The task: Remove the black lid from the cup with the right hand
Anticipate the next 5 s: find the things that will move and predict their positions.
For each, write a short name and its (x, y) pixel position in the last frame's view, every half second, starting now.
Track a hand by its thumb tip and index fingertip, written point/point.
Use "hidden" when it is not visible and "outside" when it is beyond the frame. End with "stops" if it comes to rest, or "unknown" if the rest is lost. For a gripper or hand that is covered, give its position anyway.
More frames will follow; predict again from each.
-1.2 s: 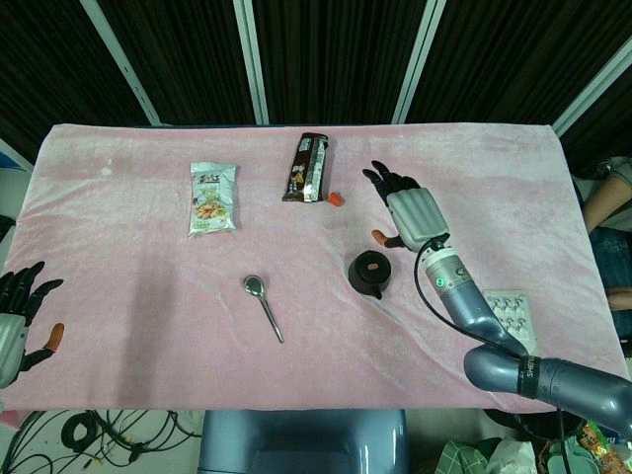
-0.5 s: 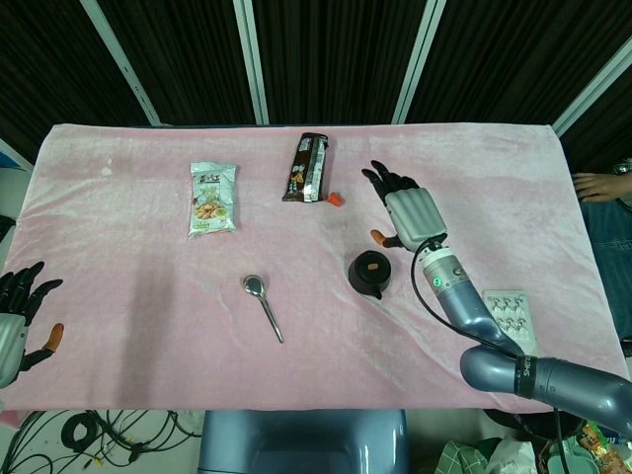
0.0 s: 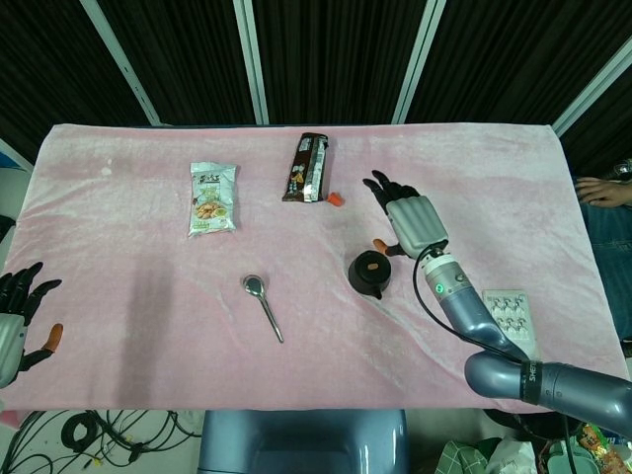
round black lid with wooden knob: (372, 267) (372, 267) (372, 267) (372, 267) (372, 267) (372, 266) (371, 265) (377, 254) (416, 279) (429, 294) (429, 302)
right robot hand: (375, 240)/(363, 180) (377, 269)/(367, 230) (373, 272)/(368, 247) (375, 273)/(373, 252) (374, 270)/(374, 255) (372, 268)/(372, 258) (371, 267)/(371, 258) (377, 256)/(378, 247) (417, 280)/(417, 272) (429, 296)/(429, 287) (429, 306)/(428, 295)

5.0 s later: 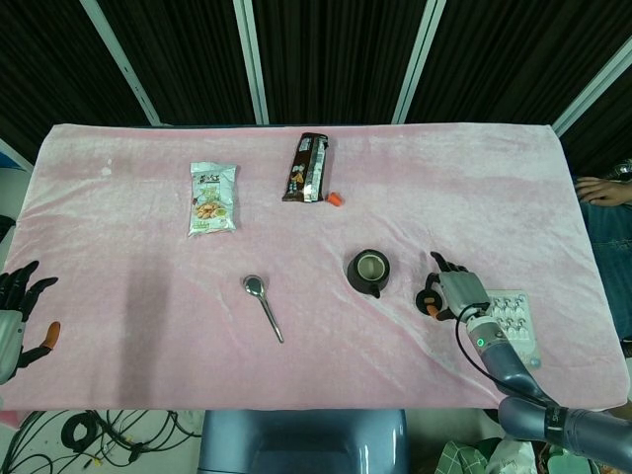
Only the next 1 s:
right robot hand: (429, 306)/(428, 295) (443, 297)/(440, 244) (472, 308)/(473, 246)

